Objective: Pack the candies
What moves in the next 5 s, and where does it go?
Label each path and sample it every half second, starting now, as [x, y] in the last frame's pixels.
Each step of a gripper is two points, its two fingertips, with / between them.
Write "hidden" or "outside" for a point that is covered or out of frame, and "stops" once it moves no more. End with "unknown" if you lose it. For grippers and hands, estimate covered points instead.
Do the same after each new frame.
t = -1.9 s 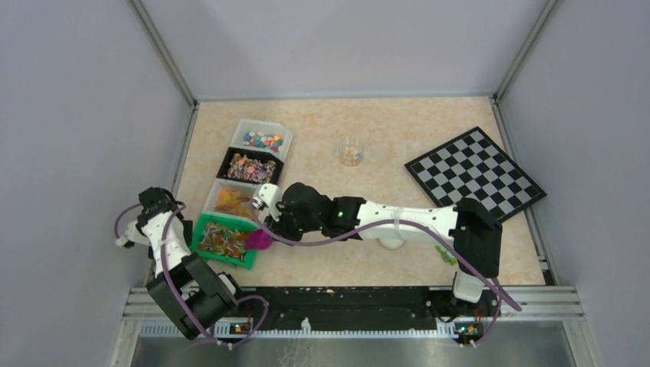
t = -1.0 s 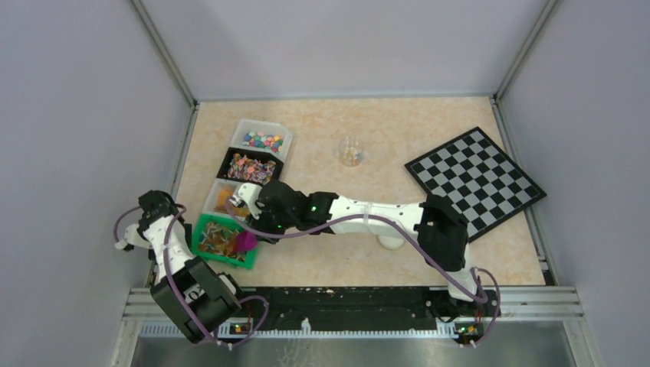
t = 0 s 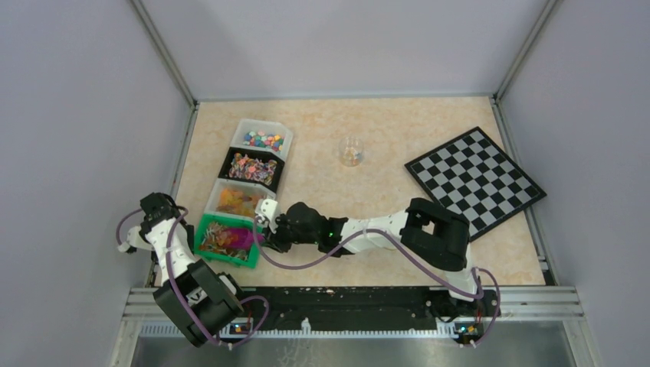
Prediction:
magenta plastic scoop: [246, 239] [247, 242] [250, 240] [256, 239] [264, 231] [273, 221] [287, 203] [321, 175] [353, 165] [368, 159] [369, 156]
robot's left gripper: [190, 257]/[190, 243] [190, 257]/[190, 243] [188, 255]/[189, 237] [181, 253]/[183, 226] [178, 251]/[180, 222] [176, 234]/[179, 203] [186, 210]/[195, 181] [223, 186]/[239, 170] [246, 185]/[266, 185] [241, 186]/[262, 185] [240, 187]/[261, 185]
robot's right gripper: [260, 243]/[262, 237] [262, 246]/[264, 240] [267, 245]/[269, 239] [274, 243]/[276, 237] [276, 241]/[278, 235] [282, 235]/[284, 229] [304, 213]/[307, 207] [339, 182]/[342, 177] [367, 177]/[372, 173] [380, 169]/[385, 165] [379, 164]/[384, 161]

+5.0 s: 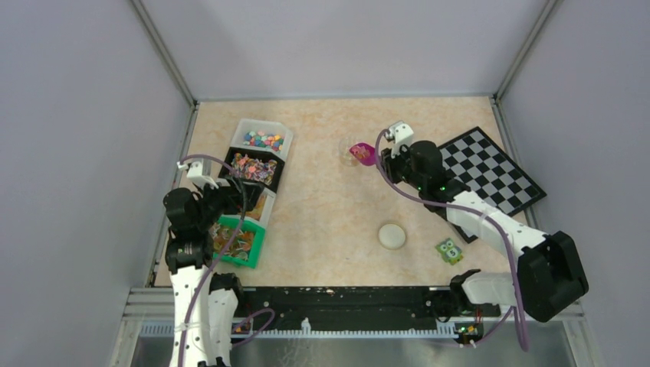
magenta plastic scoop: [369, 156] [367, 154] [368, 153] [371, 149] [371, 152] [368, 156] [355, 167] [317, 193] [281, 216] [267, 231] [256, 238]
robot's left gripper: [240, 187]/[262, 185] [239, 188]/[261, 185] [240, 188]/[261, 186] [240, 188]/[262, 186] [238, 188]/[260, 185] [231, 190]/[254, 184] [218, 196]/[242, 184] [185, 225]/[196, 195] [165, 254]/[165, 230] [177, 257]/[176, 243] [183, 257]/[182, 248]
robot's right gripper: [379, 164]/[384, 161] [377, 159]/[382, 157] [376, 158]/[381, 155] [378, 152]/[383, 149] [378, 154]/[383, 151] [382, 164]/[387, 160] [374, 177]/[378, 171] [332, 202]/[335, 197] [292, 223]/[295, 218] [276, 237]/[279, 232] [266, 239]/[269, 234]

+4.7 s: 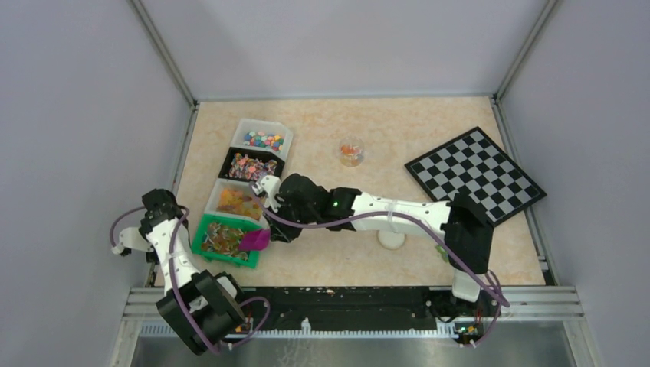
magenta plastic scoop: [260, 238] [253, 237] [245, 236] [243, 239] [242, 241] [241, 242] [241, 243] [242, 243] [247, 239] [258, 229] [282, 211]
robot's left gripper: [180, 259]/[179, 246] [185, 256]/[185, 248] [187, 256]/[186, 250] [187, 256]/[186, 250] [187, 256]/[186, 250] [187, 256]/[186, 250] [187, 259]/[186, 249] [181, 263]/[181, 233] [179, 257]/[179, 227] [179, 251]/[180, 220] [189, 239]/[192, 209]
robot's right gripper: [271, 238]/[274, 233] [261, 238]/[264, 233] [256, 238]/[259, 233] [258, 243]/[260, 237] [254, 243]/[256, 237] [251, 245]/[252, 239] [252, 246]/[253, 240] [257, 246]/[259, 240] [262, 241]/[263, 236] [273, 236]/[274, 230] [295, 218]/[297, 212]

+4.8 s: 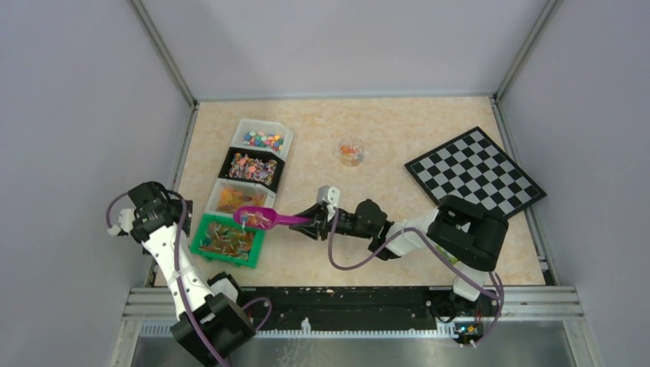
magenta plastic scoop: [271, 218] [305, 195] [339, 172] [365, 158] [371, 156] [372, 154] [370, 154] [369, 153] [371, 154] [365, 153] [351, 153]
robot's left gripper: [186, 245]/[189, 214] [204, 214]/[211, 187] [235, 185]/[248, 172] [250, 185]/[267, 183] [252, 189]/[269, 187] [250, 189]/[268, 187] [249, 189]/[267, 187] [248, 191]/[266, 187] [243, 191]/[263, 186] [241, 192]/[261, 186] [236, 193]/[257, 185]
robot's right gripper: [289, 223]/[291, 218] [321, 189]/[324, 184] [360, 167]/[365, 163] [378, 170]/[383, 167] [382, 163]/[387, 160] [380, 162]/[386, 159] [379, 161]/[384, 158] [378, 156]/[383, 154] [378, 157]/[383, 154] [379, 154]/[384, 151] [377, 163]/[382, 160]

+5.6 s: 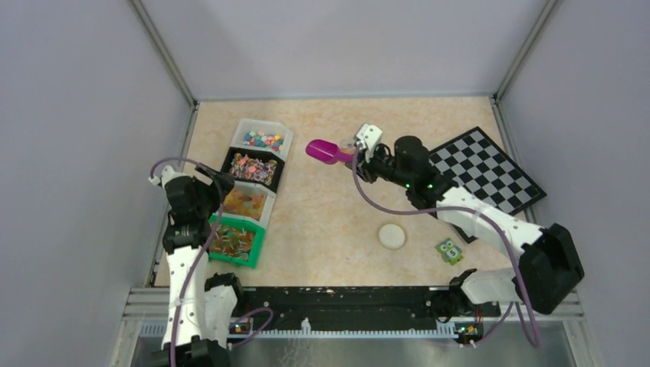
magenta plastic scoop: [333, 153] [311, 129] [300, 131] [290, 135] [284, 137] [283, 136] [287, 134] [290, 135] [291, 138] stops
white bin of ball candies: [261, 139] [261, 139] [261, 139] [261, 139] [261, 139] [262, 139] [265, 140] [272, 141] [275, 142] stops
black bin of mixed candies: [251, 168] [251, 168] [251, 168] [251, 168] [251, 168] [251, 168] [254, 169] [259, 172] [261, 173] stops
robot's left gripper: [215, 196]/[230, 176] [206, 187]/[218, 164] [207, 164]/[226, 150] [222, 165]/[232, 158] [228, 163]/[232, 160] [230, 161]/[231, 160] [232, 161]/[233, 160] [239, 162]/[240, 162] stops
robot's right gripper: [347, 162]/[350, 157] [325, 136]/[328, 132] [309, 131]/[312, 127] [294, 137]/[297, 132] [292, 141]/[295, 137] [293, 145]/[295, 140] [297, 133]/[300, 129] [303, 142]/[306, 137] [309, 141]/[311, 137] [307, 146]/[309, 141] [296, 142]/[299, 138]

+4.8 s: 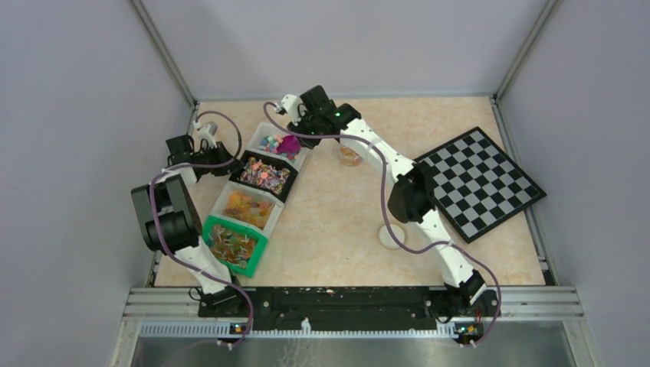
magenta plastic scoop: [292, 143] [288, 143] [284, 144] [283, 143] [281, 143] [279, 142] [280, 143] [282, 146] [285, 143] [292, 142] [305, 143]
robot's left gripper: [243, 163]/[244, 163] [243, 164]/[244, 163] [240, 163]/[241, 163] [237, 164]/[239, 164] [237, 164]/[238, 164] [237, 164]/[238, 164] [234, 165]/[235, 165] [231, 161]/[236, 160] [218, 145]/[238, 143] [213, 136]/[234, 134] [222, 133]/[240, 128]
robot's right gripper: [302, 145]/[304, 140] [295, 148]/[298, 144] [297, 154]/[300, 150] [297, 151]/[299, 148] [295, 148]/[297, 144] [297, 145]/[299, 141] [297, 146]/[299, 142] [298, 154]/[300, 150] [299, 146]/[302, 142] [306, 148]/[309, 144] [323, 152]/[326, 148]

